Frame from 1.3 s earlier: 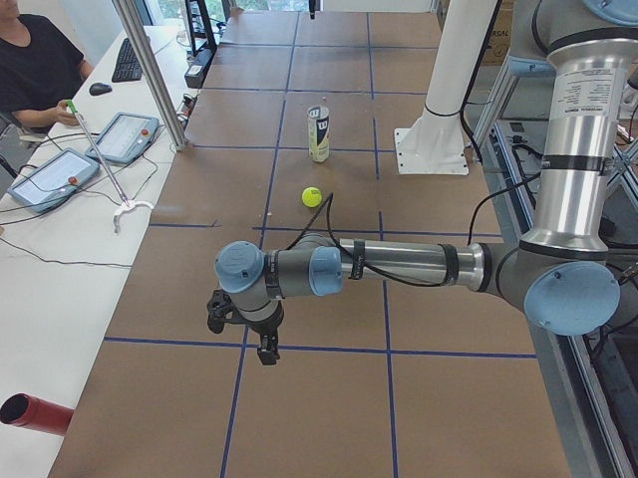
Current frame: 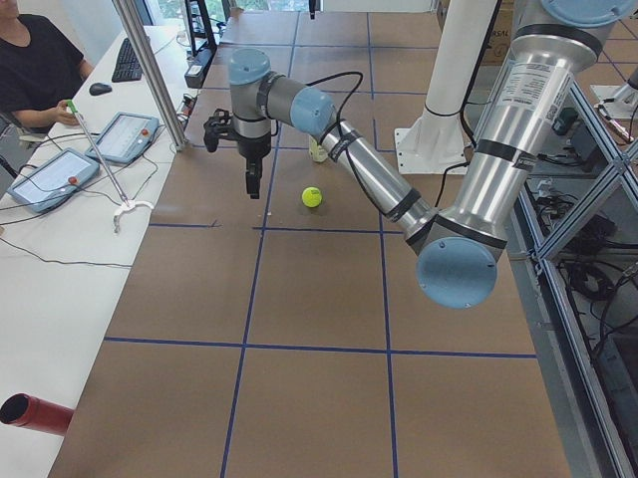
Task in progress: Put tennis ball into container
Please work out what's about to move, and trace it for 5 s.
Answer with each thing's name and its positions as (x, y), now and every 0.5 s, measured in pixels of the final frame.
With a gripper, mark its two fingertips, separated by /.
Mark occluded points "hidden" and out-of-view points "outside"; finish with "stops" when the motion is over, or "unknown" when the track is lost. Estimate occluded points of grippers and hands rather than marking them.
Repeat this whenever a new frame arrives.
yellow tennis ball: (312, 197) (312, 197) (312, 197) (312, 197) (312, 197) (312, 197) (307, 174) (299, 138) (307, 112) (314, 97) (316, 106)
black robot gripper: (254, 198)/(256, 188) (277, 192)/(278, 182) (296, 190)/(296, 179) (305, 198)/(305, 187) (312, 204)/(311, 192) (313, 205)/(313, 193) (309, 182)/(309, 170) (302, 146)/(302, 135) (311, 121)/(310, 110) (318, 103)/(316, 94) (320, 106)/(319, 97)

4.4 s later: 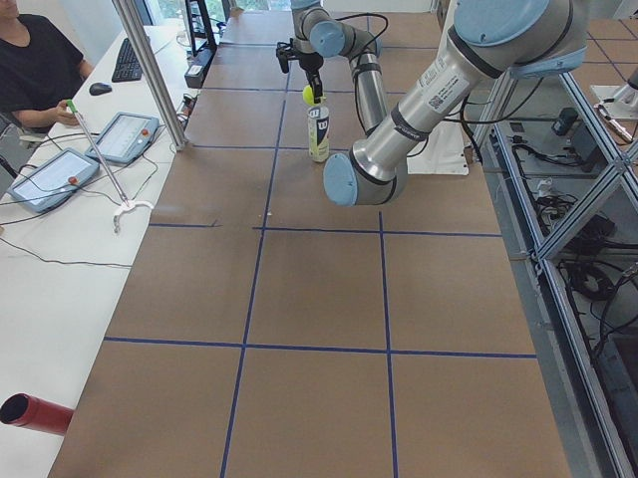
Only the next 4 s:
yellow tennis ball: (313, 95) (315, 103) (317, 110) (318, 113) stops
black robot gripper: (317, 103)/(315, 93) (319, 106)/(318, 96) (314, 113)/(313, 103) (290, 130)/(292, 119) (267, 148)/(271, 135) (262, 206)/(267, 194) (262, 275)/(268, 266) (262, 345)/(269, 337) (263, 366)/(270, 360)

